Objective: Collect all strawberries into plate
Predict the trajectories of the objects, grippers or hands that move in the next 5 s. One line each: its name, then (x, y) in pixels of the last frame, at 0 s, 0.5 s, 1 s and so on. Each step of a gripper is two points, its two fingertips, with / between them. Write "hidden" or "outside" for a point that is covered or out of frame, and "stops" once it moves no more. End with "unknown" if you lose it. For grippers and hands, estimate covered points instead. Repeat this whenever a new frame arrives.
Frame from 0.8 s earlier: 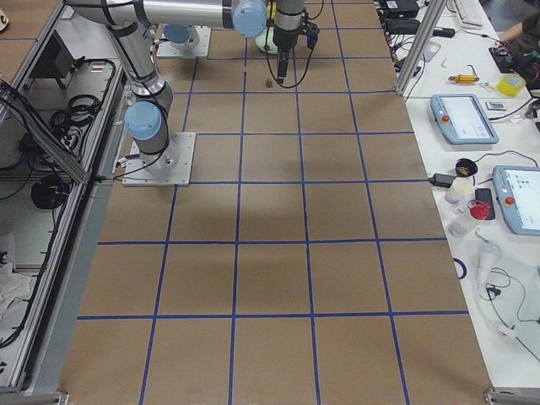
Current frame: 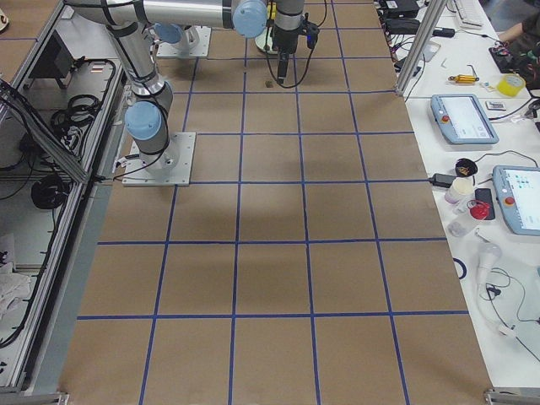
small red strawberry: (268, 84) (268, 84) (268, 84) (268, 84) (268, 84) hidden hidden hidden hidden (265, 45) (265, 45)
left gripper: (275, 50)/(285, 50) (268, 66)/(281, 66) (267, 72)/(278, 72) (266, 77)/(275, 78) (265, 81)/(273, 81) (269, 65)/(276, 66) (273, 50)/(280, 50) (272, 42)/(279, 42) (267, 39)/(276, 39) stops

